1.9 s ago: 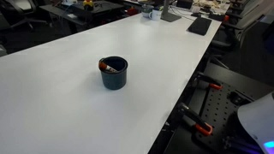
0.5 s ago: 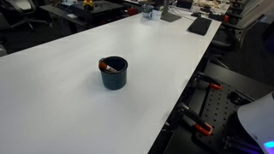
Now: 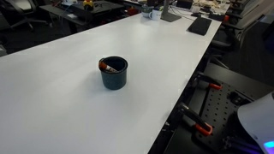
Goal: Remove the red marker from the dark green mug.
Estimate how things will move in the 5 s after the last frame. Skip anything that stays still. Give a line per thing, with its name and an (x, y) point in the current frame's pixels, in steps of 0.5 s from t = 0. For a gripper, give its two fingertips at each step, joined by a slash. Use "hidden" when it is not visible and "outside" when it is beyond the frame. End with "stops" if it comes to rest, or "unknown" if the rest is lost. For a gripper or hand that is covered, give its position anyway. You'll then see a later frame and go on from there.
gripper: outside/(151, 6) (134, 6)/(130, 13) (136, 6)/(131, 13) (130, 7)/(126, 14) (116, 13)/(115, 20) (110, 20)/(112, 28) (110, 21)/(112, 28) (107, 25)/(111, 32) (95, 35)/(101, 41) (93, 42)/(99, 48) (93, 43)/(100, 49)

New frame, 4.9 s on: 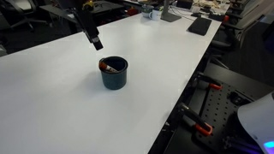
dark green mug: (114, 73) (114, 73) (114, 73) (114, 73) (114, 73) (114, 73) (114, 73) (116, 73) (119, 74) (123, 76) (126, 76)
red marker: (111, 70) (111, 70) (111, 70) (111, 70) (111, 70) (111, 70) (112, 70) (114, 71) (117, 72) (121, 72) (124, 72)
gripper: (93, 42)/(100, 49) (97, 56)/(103, 62) (96, 60)/(103, 66) (96, 60)/(103, 66) (97, 61)/(104, 68) (99, 60)/(105, 67) (100, 61)/(106, 68) (103, 63)/(108, 69) (108, 67)/(110, 69) (109, 66)/(111, 69) (111, 67)/(111, 68)

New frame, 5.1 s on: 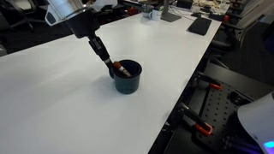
gripper: (111, 67)/(111, 67) (111, 67)/(112, 69) (110, 66)/(113, 70) (107, 61)/(112, 68) (106, 61)/(110, 69) (108, 65)/(112, 76) (108, 66)/(112, 76) (112, 60)/(114, 71) (128, 58)/(130, 71) (128, 60)/(130, 72) (131, 59)/(132, 70)

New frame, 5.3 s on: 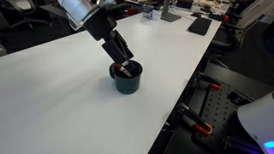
gripper: (131, 59)/(132, 69) (130, 60)/(131, 70) (128, 60)/(128, 70) (127, 60)/(127, 70) (124, 59)/(123, 68) (121, 57)/(120, 67) (121, 60)/(120, 67) (122, 62)/(122, 64) (122, 62)/(122, 63) (123, 59)/(123, 64) (123, 57)/(121, 66)

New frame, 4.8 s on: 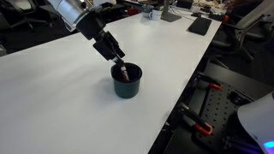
dark green mug: (127, 80) (127, 80) (123, 81) stops
gripper: (123, 57)/(122, 65) (124, 60)/(124, 66) (125, 63)/(125, 65) (125, 62)/(125, 66) (121, 61)/(119, 70) (121, 62)/(116, 73) (121, 58)/(116, 69) (116, 47)/(107, 60) (130, 51)/(120, 64) (129, 52)/(120, 65) (132, 56)/(124, 67)

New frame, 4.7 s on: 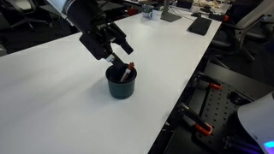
red marker: (126, 75) (126, 75) (126, 75) (126, 75) (126, 76) (125, 77) (124, 78) (123, 79) (123, 79) (123, 75) (123, 67)
gripper: (130, 54)/(121, 67) (133, 57)/(124, 67) (132, 60)/(125, 69) (131, 62)/(125, 71) (131, 63)/(124, 71) (133, 66)/(126, 72) (133, 68)/(129, 71) (132, 70)/(130, 71) (132, 70)/(130, 71) (131, 69)/(129, 70) (128, 63)/(126, 64)

